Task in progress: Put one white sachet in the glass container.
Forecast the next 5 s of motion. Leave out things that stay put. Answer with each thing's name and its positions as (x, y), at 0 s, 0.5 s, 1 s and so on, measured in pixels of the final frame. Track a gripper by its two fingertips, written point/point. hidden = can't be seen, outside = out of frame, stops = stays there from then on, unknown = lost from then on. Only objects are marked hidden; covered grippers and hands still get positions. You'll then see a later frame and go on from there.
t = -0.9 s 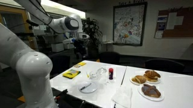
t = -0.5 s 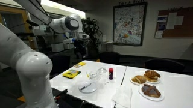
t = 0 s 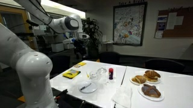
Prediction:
gripper: (84, 60)/(79, 59) (84, 60)/(79, 59) (84, 60)/(79, 59) (89, 59)/(82, 59) (103, 57)/(94, 58) (105, 62)/(96, 62) (106, 68)/(99, 66) (108, 73)/(101, 70) (111, 77)/(103, 75) (110, 79)/(103, 76) (110, 79)/(103, 76)

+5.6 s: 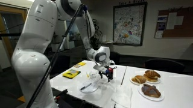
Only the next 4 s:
white sachet: (107, 83) (107, 83) (107, 83) (107, 83) (106, 79) (105, 76) (101, 75) (98, 74) (95, 74)
gripper: (109, 81)/(102, 78) (110, 84)/(104, 81) (110, 84)/(105, 82) (108, 83)/(107, 82) (108, 81)/(107, 81) (106, 74)/(106, 74) (99, 69)/(99, 69) (94, 70)/(94, 70) (96, 74)/(94, 72)

